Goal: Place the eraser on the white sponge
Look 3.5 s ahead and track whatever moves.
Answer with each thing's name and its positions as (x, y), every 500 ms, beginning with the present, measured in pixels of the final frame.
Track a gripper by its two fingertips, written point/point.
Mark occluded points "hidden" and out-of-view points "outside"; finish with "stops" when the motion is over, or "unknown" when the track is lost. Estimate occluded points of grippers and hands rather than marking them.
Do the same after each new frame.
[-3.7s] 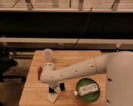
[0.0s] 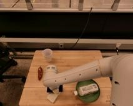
black eraser: (55, 89) (54, 89) (55, 90) (54, 91) (54, 91) (54, 91) stops
robot's right gripper: (55, 89)/(54, 88) (55, 90)/(54, 88) (55, 91)/(55, 90) (54, 93)/(53, 90) (56, 98)/(51, 87) (57, 100)/(51, 85) (57, 99)/(51, 84) (57, 98)/(52, 85)

